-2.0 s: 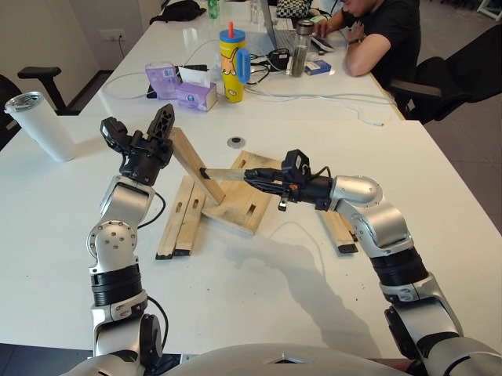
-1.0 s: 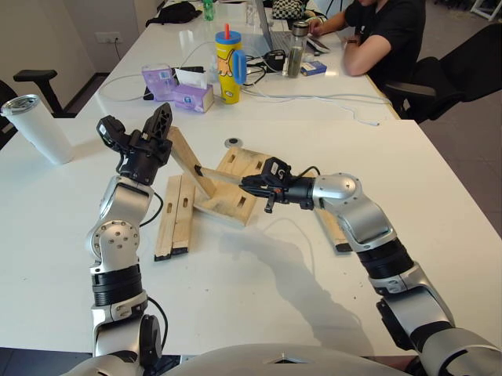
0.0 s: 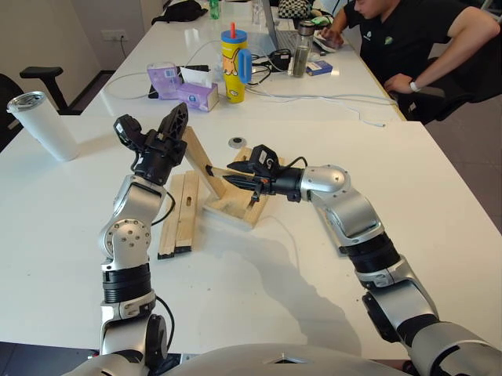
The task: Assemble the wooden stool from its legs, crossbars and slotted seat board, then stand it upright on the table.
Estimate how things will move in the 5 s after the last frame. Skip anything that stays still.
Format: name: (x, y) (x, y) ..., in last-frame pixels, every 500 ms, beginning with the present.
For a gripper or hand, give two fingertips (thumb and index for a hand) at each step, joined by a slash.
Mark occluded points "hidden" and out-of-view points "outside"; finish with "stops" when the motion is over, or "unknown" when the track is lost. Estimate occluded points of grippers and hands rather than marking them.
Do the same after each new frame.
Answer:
wooden stool leg: (171, 217) (171, 217) (172, 217) (172, 217) (171, 217) (170, 217) (168, 217) (167, 217) (162, 213) (154, 206) (148, 182)
left gripper: (176, 107)/(185, 103) (176, 107)/(186, 103) (177, 107)/(186, 103) (178, 107)/(187, 103) (180, 108)/(189, 104) (154, 123)/(163, 119) (140, 161)/(153, 159) (148, 208)/(166, 208) (147, 226)/(167, 225) (141, 223)/(160, 222) (135, 204)/(156, 204)
right gripper: (223, 177)/(227, 165) (224, 175)/(228, 164) (225, 174)/(229, 162) (227, 168)/(232, 157) (232, 144)/(239, 133) (249, 121)/(258, 113) (279, 126)/(289, 121) (312, 149)/(323, 146) (323, 154)/(335, 151) (321, 146)/(333, 143) (307, 125)/(318, 123)
hand on the left: (327, 38)/(332, 47) (327, 37)/(328, 44) (327, 36)/(324, 40) (326, 34)/(321, 37) (324, 32)/(318, 35) stops

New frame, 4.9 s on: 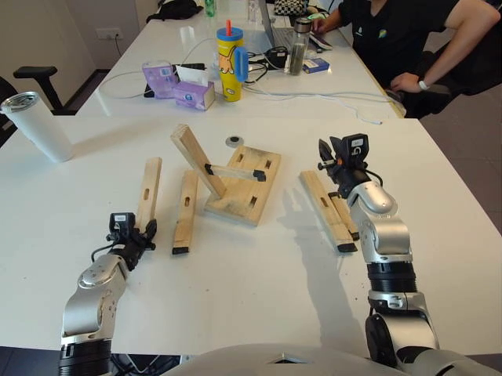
slotted wooden seat board: (244, 185) (244, 185) (244, 185) (244, 185) (244, 185) (244, 185) (244, 185) (244, 185) (253, 178) stops
wooden stool leg: (199, 161) (199, 161) (199, 161) (199, 161) (199, 161) (199, 161) (200, 159) (199, 160) (242, 164) (250, 166) (250, 166)
short wooden crossbar with black ends: (236, 173) (236, 173) (236, 173) (236, 173) (236, 173) (236, 172) (237, 171) (236, 171) (271, 158) (278, 156) (278, 156)
wooden stool leg: (147, 201) (150, 107) (169, 57) (204, 68) (217, 75) (248, 47) (292, 13) (313, 38) (342, 96) (326, 121) (316, 135)
left gripper: (136, 221)/(155, 220) (132, 137)/(162, 140) (145, 92)/(180, 101) (174, 105)/(204, 118) (182, 112)/(210, 127) (188, 130)/(214, 147) (188, 184)/(209, 202) (186, 193)/(201, 196) (221, 197)/(236, 204) (219, 196)/(235, 202) (219, 194)/(234, 200)
right gripper: (319, 139)/(331, 137) (257, 69)/(268, 67) (214, 26)/(227, 23) (209, 28)/(224, 26) (214, 36)/(229, 34) (256, 19)/(269, 18) (310, 0)/(322, 0) (333, 0)/(347, 0) (346, 71)/(363, 70) (326, 99)/(342, 100) (316, 115)/(331, 116)
hand on the left: (321, 31)/(314, 32) (327, 34)/(323, 38) (329, 33)/(324, 36) (324, 30)/(315, 28) (322, 29)/(313, 27) outside outside outside (321, 34)/(313, 34) stops

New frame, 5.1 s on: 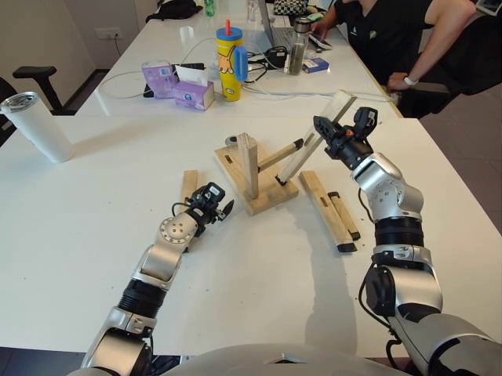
slotted wooden seat board: (256, 176) (254, 177) (253, 177) (252, 178) (250, 177) (247, 179) (248, 179) (247, 179) (246, 179) (242, 179) (240, 179)
wooden stool leg: (249, 166) (246, 167) (243, 168) (240, 169) (237, 171) (238, 169) (238, 169) (238, 169) (234, 170) (224, 170) (218, 171)
short wooden crossbar with black ends: (278, 156) (276, 157) (273, 157) (271, 158) (268, 159) (269, 161) (270, 161) (268, 160) (264, 161) (256, 163) (251, 166)
wooden stool leg: (315, 138) (310, 139) (304, 140) (299, 142) (296, 141) (297, 143) (297, 143) (296, 142) (293, 143) (288, 147) (285, 150)
left gripper: (219, 193)/(234, 200) (218, 187)/(235, 193) (218, 181)/(235, 187) (217, 175)/(236, 181) (216, 175)/(234, 181) (215, 172)/(233, 179) (216, 159)/(235, 167) (226, 122)/(251, 134) (232, 106)/(258, 120) (229, 123)/(251, 134) (225, 128)/(244, 138)
right gripper: (315, 118)/(330, 119) (307, 121)/(323, 121) (299, 124)/(316, 123) (292, 126)/(309, 125) (287, 128)/(306, 126) (286, 133)/(309, 128) (295, 103)/(317, 101) (309, 74)/(323, 74) (313, 59)/(322, 60) (302, 64)/(311, 64) (289, 71)/(297, 70)

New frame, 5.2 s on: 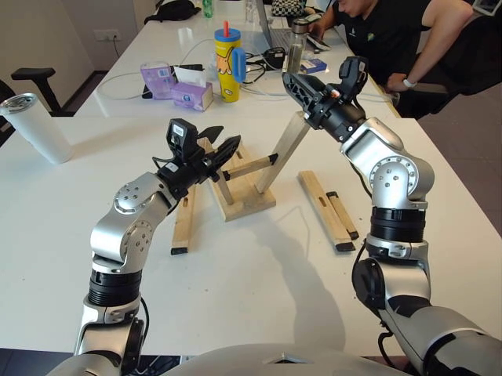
slotted wooden seat board: (239, 179) (240, 179) (240, 178) (240, 178) (242, 179) (247, 179) (249, 181) (250, 179) (246, 186) (242, 201) (244, 201)
wooden stool leg: (217, 172) (217, 170) (217, 169) (213, 168) (211, 168) (215, 168) (215, 167) (217, 164) (205, 159) (188, 153) (189, 151)
short wooden crossbar with black ends: (250, 167) (250, 166) (250, 165) (246, 166) (246, 170) (251, 172) (251, 173) (253, 170) (234, 171) (203, 174) (201, 173)
wooden stool leg: (284, 152) (284, 151) (284, 151) (281, 154) (282, 160) (288, 162) (289, 165) (290, 164) (266, 175) (220, 197) (215, 198)
left gripper: (224, 127)/(241, 136) (222, 124)/(240, 134) (221, 122)/(238, 132) (215, 121)/(232, 130) (211, 121)/(229, 130) (216, 121)/(233, 131) (214, 119)/(234, 128) (191, 95)/(213, 95) (137, 82)/(158, 72) (128, 124)/(152, 120) (192, 203)/(208, 219)
right gripper: (283, 74)/(292, 74) (287, 66)/(295, 65) (290, 58)/(298, 56) (283, 60)/(291, 58) (272, 70)/(279, 68) (271, 72)/(278, 70) (267, 75)/(274, 73) (285, 65)/(293, 64) (275, 107)/(281, 96) (232, 164)/(240, 145) (266, 166)/(278, 156)

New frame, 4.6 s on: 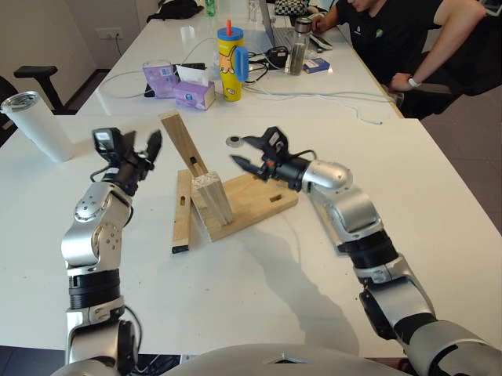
slotted wooden seat board: (243, 203) (244, 201) (245, 199) (255, 215) (263, 219) (266, 218) (263, 210) (258, 198) (255, 186) stops
wooden stool leg: (187, 152) (189, 151) (197, 145) (207, 154) (219, 154) (224, 151) (224, 144) (225, 132) (226, 121) stops
short wooden crossbar with black ends: (201, 174) (202, 172) (206, 165) (232, 159) (250, 154) (255, 152) (254, 146) (254, 136) (255, 125) stops
wooden stool leg: (213, 198) (216, 197) (213, 192) (254, 156) (281, 141) (287, 141) (286, 137) (285, 128) (284, 119) stops
left gripper: (134, 132)/(159, 131) (207, 221)/(220, 240) (209, 215)/(224, 229) (206, 204)/(222, 213) (213, 194)/(230, 200) (225, 189)/(241, 195) (227, 184)/(243, 191) (218, 180)/(236, 187) (207, 178)/(226, 183) (193, 172)/(215, 178) (176, 172)/(200, 178)
right gripper: (231, 156)/(242, 139) (275, 168)/(286, 160) (274, 201)/(278, 188) (261, 224)/(263, 207) (267, 226)/(269, 209) (278, 241)/(278, 224) (273, 249)/(272, 231) (263, 237)/(264, 219) (255, 221)/(260, 206) (278, 172)/(291, 161) (305, 150)/(324, 144)

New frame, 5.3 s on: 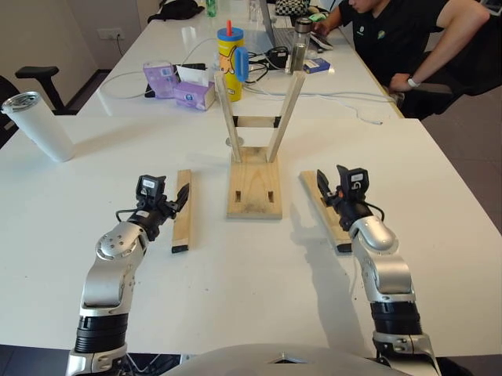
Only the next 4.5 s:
wooden stool leg: (327, 211) (327, 211) (322, 213) (315, 215) (311, 217) stops
short wooden crossbar with black ends: (344, 215) (344, 215) (346, 218) (349, 221) (351, 225) (351, 225) (351, 224) (333, 195) (315, 166) (287, 146)
left gripper: (165, 177)/(189, 183) (170, 175)/(192, 183) (166, 177)/(189, 183) (160, 180)/(184, 183) (157, 181)/(182, 183) (158, 181)/(183, 182) (158, 180)/(184, 180) (173, 170)/(196, 168) (187, 159)/(208, 155) (215, 141)/(232, 136)
right gripper: (318, 170)/(337, 165) (350, 170)/(369, 167) (348, 182)/(367, 177) (339, 196)/(358, 189) (332, 207)/(351, 198) (335, 208)/(352, 202) (340, 209)/(353, 205) (321, 184)/(334, 178) (302, 159)/(314, 150) (270, 141)/(282, 129)

